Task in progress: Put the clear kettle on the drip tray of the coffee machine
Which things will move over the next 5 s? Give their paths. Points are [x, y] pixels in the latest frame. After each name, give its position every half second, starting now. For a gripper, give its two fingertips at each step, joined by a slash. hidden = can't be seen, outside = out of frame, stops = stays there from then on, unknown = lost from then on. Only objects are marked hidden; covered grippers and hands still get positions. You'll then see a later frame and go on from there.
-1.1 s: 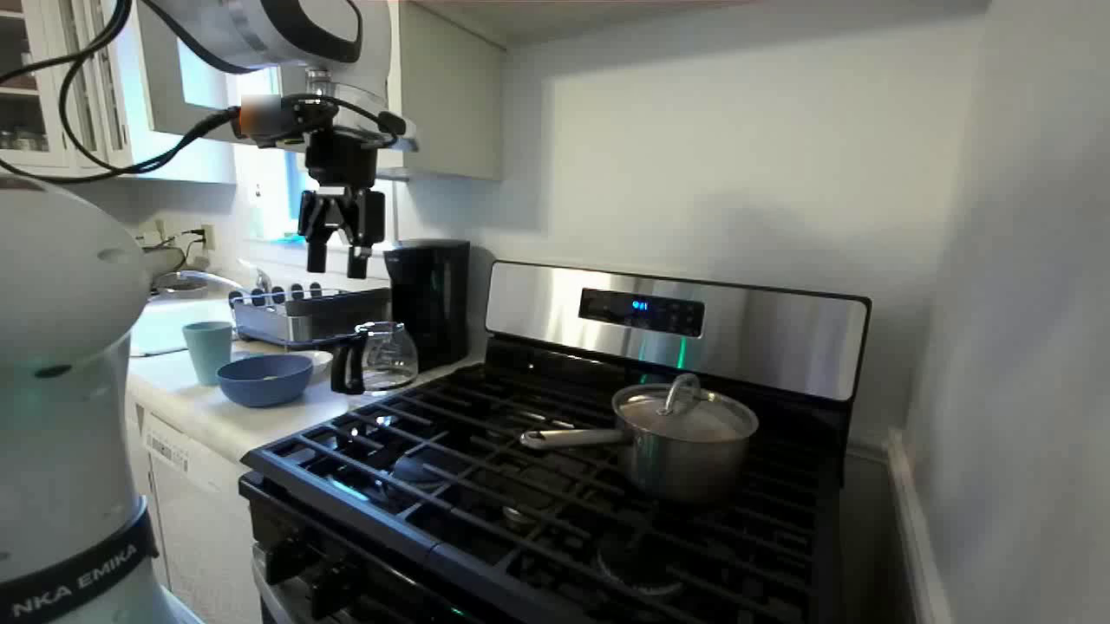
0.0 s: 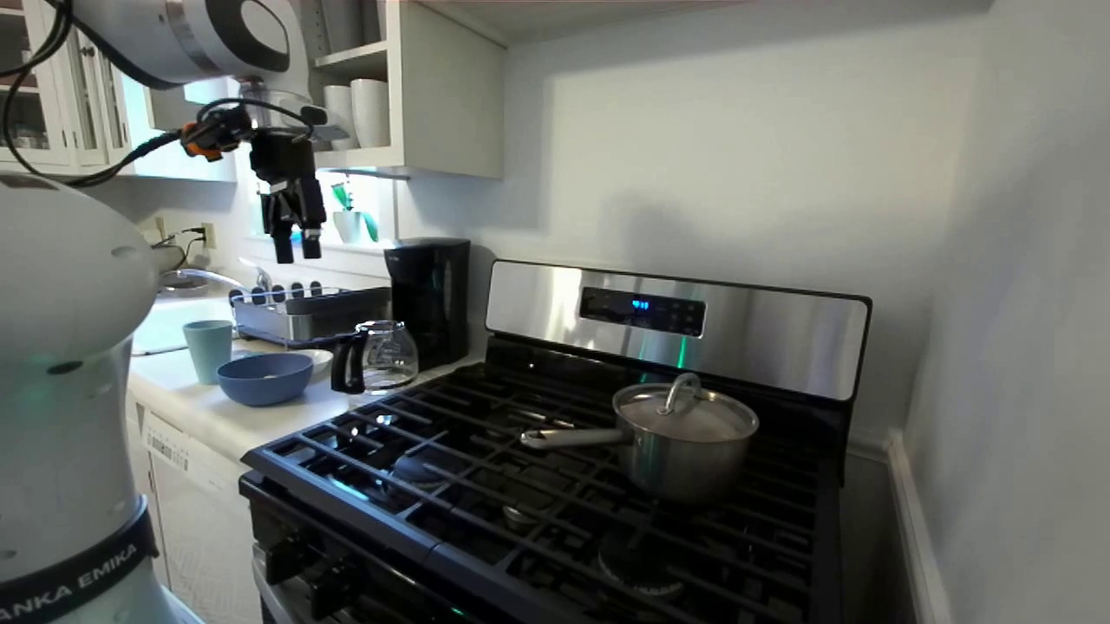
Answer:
clear glass kettle with black handle: [378, 357] [378, 357] [378, 357] [378, 357] [378, 357] [378, 357] [378, 357] [375, 357] [375, 357] [376, 349] [378, 329]
gripper: [317, 258]/[292, 263] [303, 280]/[282, 281] [331, 317]/[303, 313] [349, 338]/[320, 334] [349, 337]/[321, 333] [356, 344]/[328, 337] [363, 349]/[339, 343] [355, 354]/[345, 351] [355, 353]/[344, 351] [355, 348]/[345, 346] [358, 325]/[347, 323]

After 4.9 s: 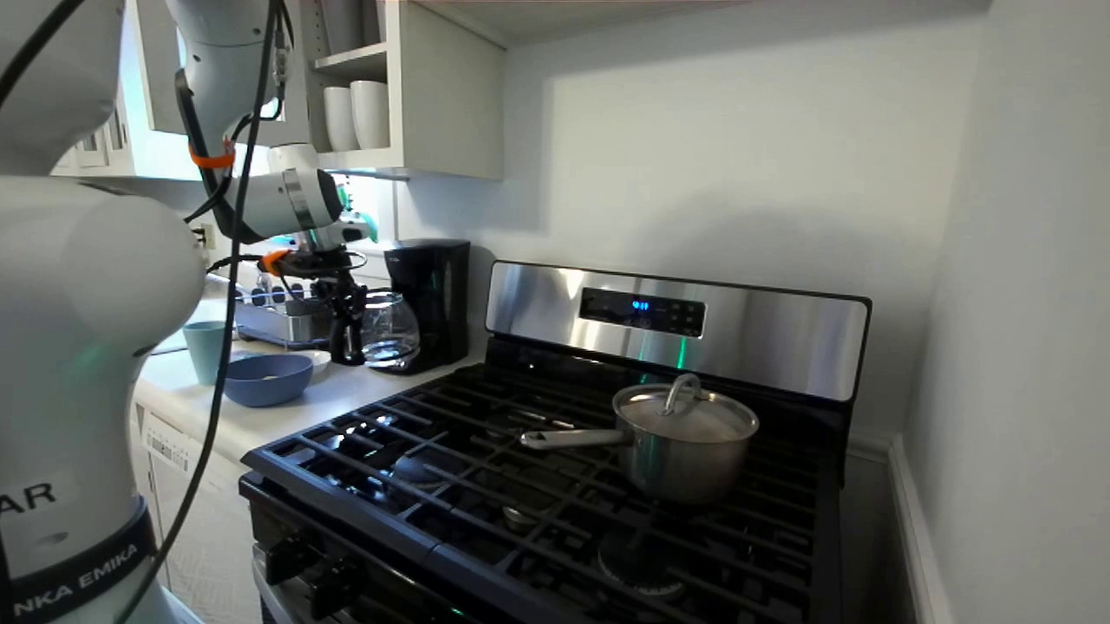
clear glass kettle with black handle: [378, 329] [379, 324] [387, 322] [398, 321] [407, 319] stops
gripper: [357, 327]/[347, 325] [358, 319]/[348, 318] [367, 317]/[357, 316] [379, 315]/[369, 314] [388, 311]/[379, 309] [387, 310]/[378, 308] [393, 318]/[378, 317] [396, 321]/[372, 319] [386, 323]/[362, 321] [366, 318]/[342, 315] [360, 278]/[330, 273]

